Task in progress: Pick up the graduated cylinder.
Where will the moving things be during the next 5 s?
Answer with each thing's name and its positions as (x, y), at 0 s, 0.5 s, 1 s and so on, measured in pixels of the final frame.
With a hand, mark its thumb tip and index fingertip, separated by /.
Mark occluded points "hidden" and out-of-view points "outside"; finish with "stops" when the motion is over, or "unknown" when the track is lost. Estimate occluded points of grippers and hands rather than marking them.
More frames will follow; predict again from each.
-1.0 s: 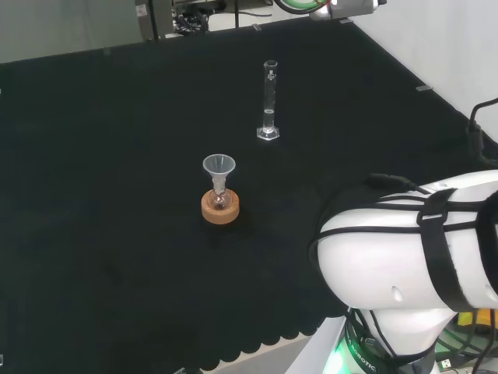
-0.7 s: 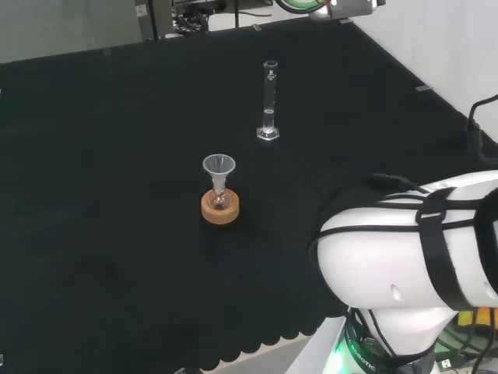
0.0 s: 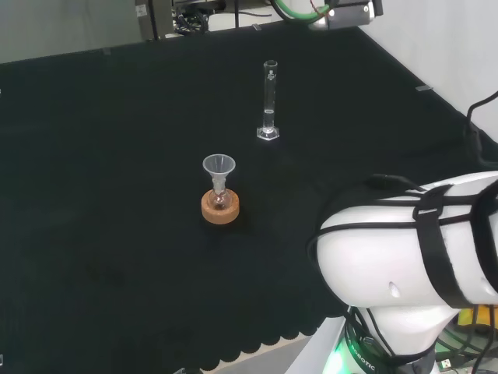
black and white robot hand: outside outside (268, 16)/(296, 2) (270, 36)/(282, 9) (273, 46)/(283, 19) (272, 55)/(280, 27) (278, 71)/(281, 41) (283, 86)/(282, 55) (277, 98)/(273, 67) (268, 103)/(263, 74) (264, 106)/(258, 79)

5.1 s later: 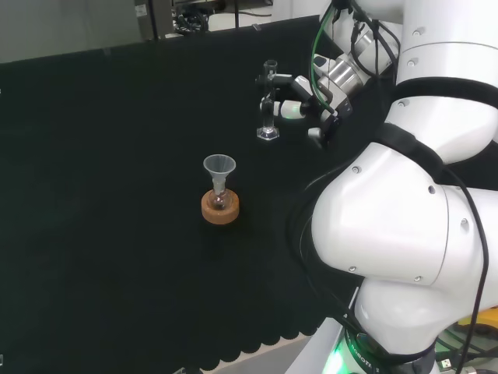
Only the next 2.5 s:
black and white robot hand: (264, 107)/(258, 79) (263, 107)/(256, 82) (262, 107)/(255, 88) (260, 106)/(254, 94) (259, 102)/(256, 92) (260, 97)/(258, 86)

